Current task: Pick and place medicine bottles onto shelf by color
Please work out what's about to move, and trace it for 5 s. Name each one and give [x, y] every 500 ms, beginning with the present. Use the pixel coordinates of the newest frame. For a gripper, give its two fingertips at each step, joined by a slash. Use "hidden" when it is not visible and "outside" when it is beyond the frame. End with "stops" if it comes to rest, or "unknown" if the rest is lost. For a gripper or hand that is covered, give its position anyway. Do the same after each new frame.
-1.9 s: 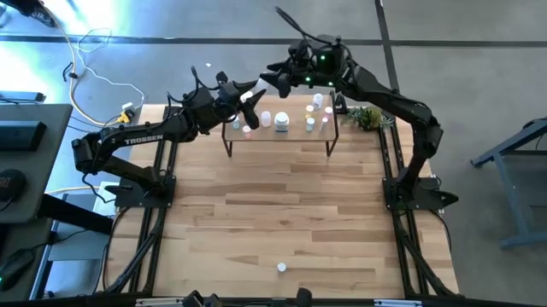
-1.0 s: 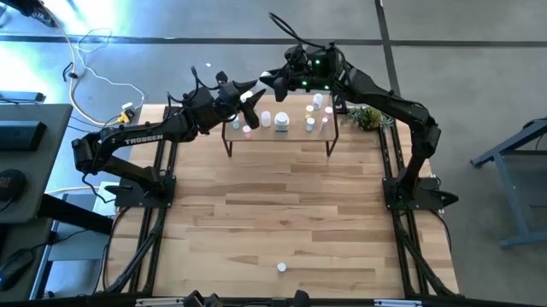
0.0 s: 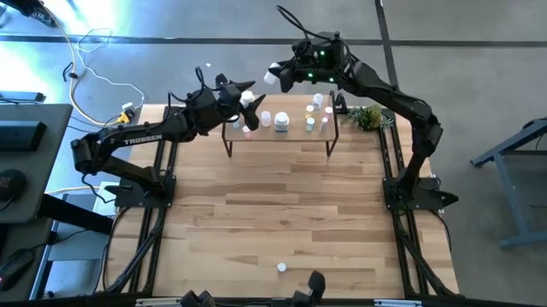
white medicine bottle: [272, 73] [283, 84] [285, 90] [288, 97] [290, 102] stops
robot's left gripper: [256, 83]/[266, 95] [251, 79]/[261, 91] [247, 76]/[257, 88] [247, 79]/[258, 91] [247, 79]/[258, 91] [248, 79]/[258, 91] [248, 79]/[258, 91] [248, 79]/[258, 91] [248, 83]/[258, 95] [258, 106]/[264, 120] [264, 132]/[266, 147]
robot's right gripper: [269, 70]/[273, 67] [279, 81]/[283, 77] [276, 97]/[281, 93] [282, 104]/[286, 100] [286, 99]/[290, 95] [287, 98]/[292, 94] [288, 100]/[293, 96] [287, 101]/[294, 95] [291, 93]/[298, 87] [299, 112]/[306, 106] [301, 149]/[307, 141]

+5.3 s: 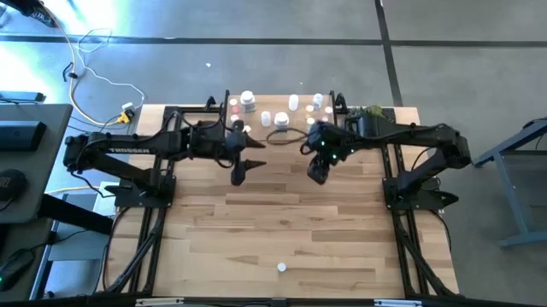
small green bottle with white cap: [281, 268] [281, 268] [281, 268] [281, 268] [281, 268] hidden hidden hidden hidden hidden [276, 176]
robot's left gripper: [266, 147]/[267, 162] [259, 186]/[259, 201] [241, 214]/[242, 228] [227, 224]/[229, 238] [221, 219]/[224, 233] [221, 220]/[224, 234] [221, 220]/[224, 234] [221, 220]/[224, 234] [221, 220]/[224, 233] [226, 209]/[229, 224] [243, 187]/[244, 202]
robot's right gripper: [308, 169]/[314, 160] [319, 205]/[320, 194] [310, 236]/[308, 222] [298, 260]/[292, 246] [288, 265]/[281, 253] [286, 272]/[278, 261] [287, 275]/[279, 265] [284, 272]/[279, 266] [282, 264]/[278, 259] [275, 231]/[273, 225] [272, 181]/[270, 175]

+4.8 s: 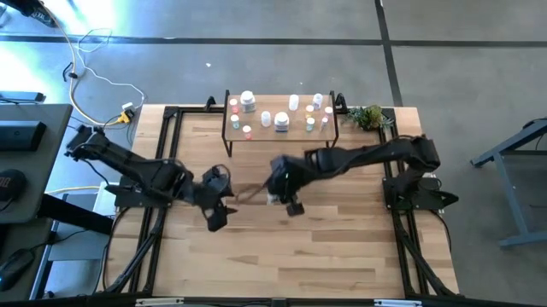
small green bottle with white cap: [273, 200] [280, 142] [295, 118] [300, 113] [297, 119] [297, 125] [296, 130] [296, 130] [296, 130] hidden [296, 130]
robot's left gripper: [233, 197]/[236, 211] [250, 164]/[251, 178] [249, 141]/[250, 154] [252, 135]/[251, 148] [252, 134]/[252, 148] [252, 134]/[252, 148] [252, 134]/[252, 148] [252, 134]/[252, 148] [252, 134]/[252, 148] [252, 134]/[252, 148] [241, 135]/[239, 150]
robot's right gripper: [272, 203]/[270, 197] [278, 148]/[279, 142] [295, 110]/[297, 104] [294, 116]/[296, 111] [296, 119]/[299, 114] [295, 126]/[296, 121] [294, 133]/[296, 128] [293, 132]/[295, 127] [293, 133]/[296, 125] [291, 126]/[295, 117] [287, 115]/[292, 106]

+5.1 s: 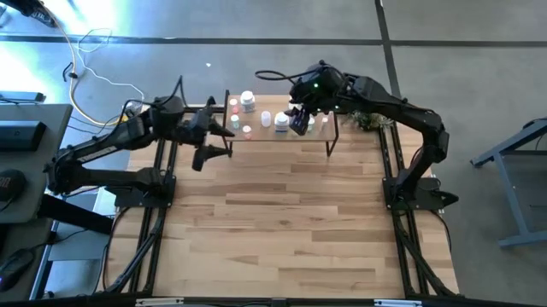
robot's left gripper: [236, 137]/[234, 151] [223, 151]/[221, 165] [221, 162]/[219, 174] [223, 165]/[221, 177] stops
robot's right gripper: [285, 114]/[290, 104] [286, 93]/[291, 82] [317, 76]/[322, 64] [353, 94]/[358, 82] [366, 110]/[371, 99] [358, 139]/[362, 130] [350, 159]/[353, 150] [347, 166]/[347, 158] [343, 170]/[343, 162] stops

